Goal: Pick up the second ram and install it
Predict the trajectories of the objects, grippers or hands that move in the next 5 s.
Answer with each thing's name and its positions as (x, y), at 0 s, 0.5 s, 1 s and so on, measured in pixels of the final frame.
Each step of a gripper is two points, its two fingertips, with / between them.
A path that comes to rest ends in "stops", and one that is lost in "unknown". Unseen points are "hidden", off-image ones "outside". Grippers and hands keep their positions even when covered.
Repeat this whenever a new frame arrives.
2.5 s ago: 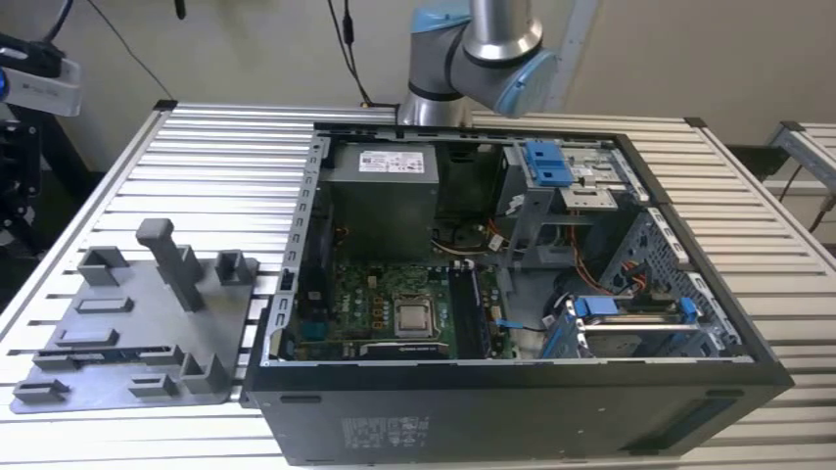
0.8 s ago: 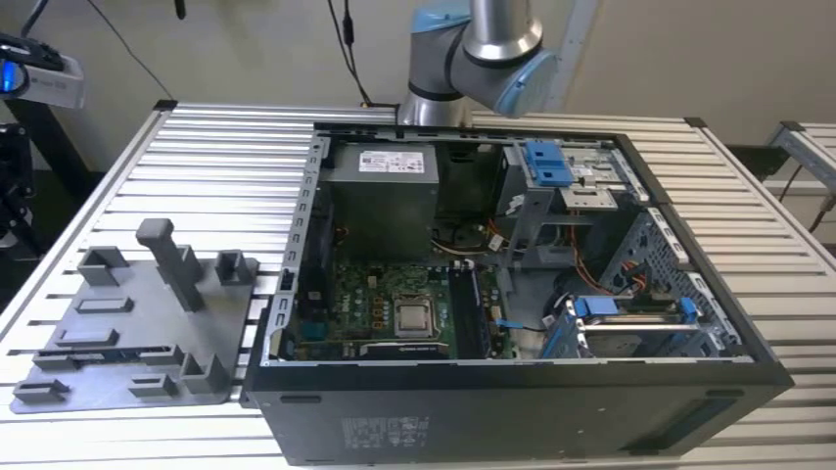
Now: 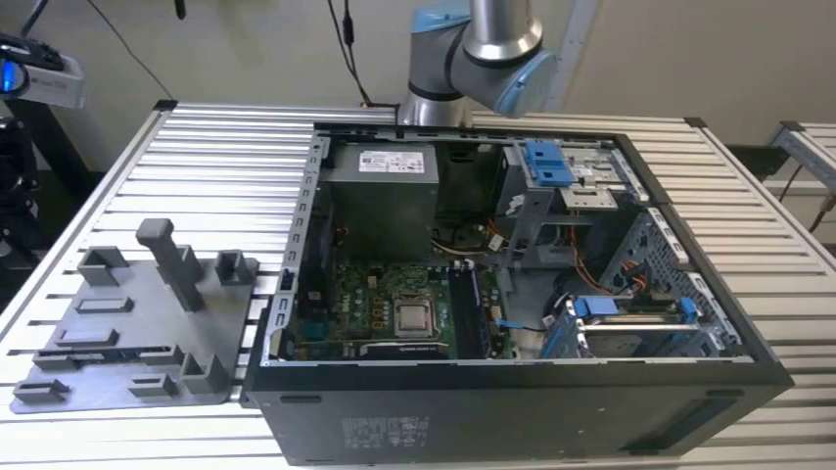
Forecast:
gripper: (33, 254)/(26, 267) (37, 246)/(20, 275) (40, 244)/(19, 279) (43, 247)/(23, 282) (49, 250)/(30, 285) (54, 252)/(36, 287) (58, 256)/(40, 291) (60, 260)/(43, 294) (63, 263)/(46, 297) (67, 267)/(50, 301) (71, 272)/(55, 306)

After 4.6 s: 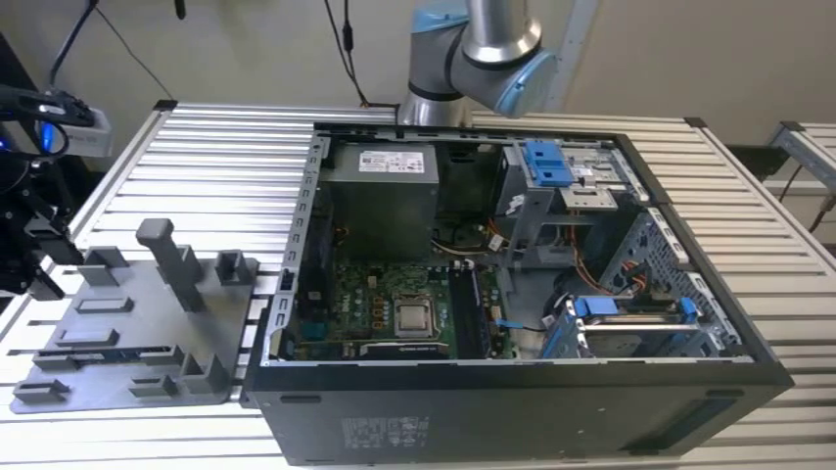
gripper: (68, 268)/(51, 302) (71, 273)/(55, 307) (75, 277)/(60, 311) (76, 280)/(63, 314) (75, 282)/(62, 316) (76, 285)/(63, 319) (78, 289)/(65, 322) (80, 292)/(67, 325) stops

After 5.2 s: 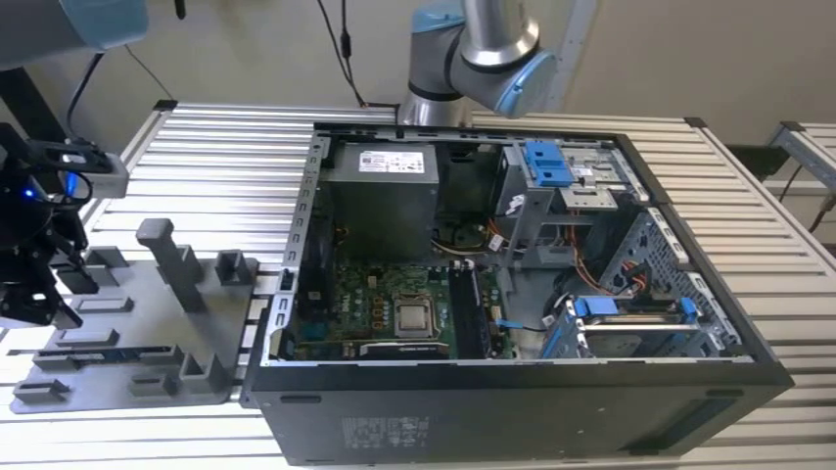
gripper: (84, 298)/(71, 331) (85, 301)/(72, 334) (86, 305)/(72, 338) (89, 311)/(76, 343) (92, 315)/(79, 348) (95, 318)/(83, 350) (97, 321)/(85, 353) (99, 325)/(88, 357) (101, 329)/(90, 361) stops

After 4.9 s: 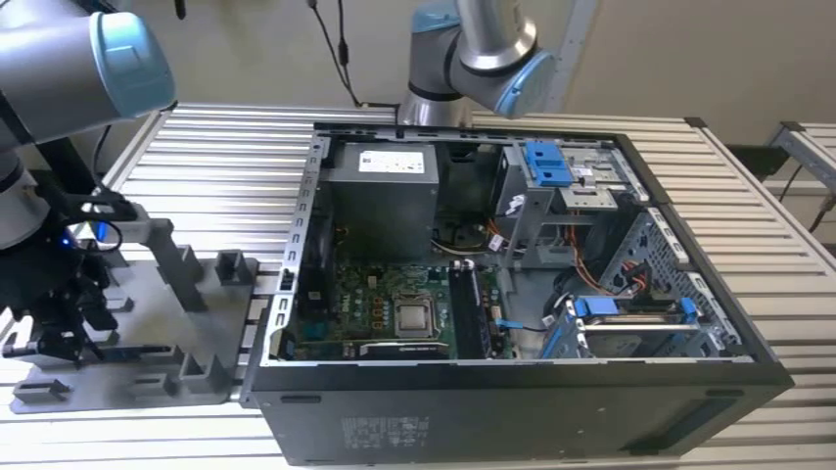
gripper: (104, 333)/(93, 365) (105, 336)/(94, 367) (106, 338)/(95, 370) (106, 341)/(95, 373) (107, 342)/(96, 374) (107, 342)/(96, 374) (107, 342)/(96, 374) (107, 343)/(96, 373) (105, 350)/(99, 367) stops

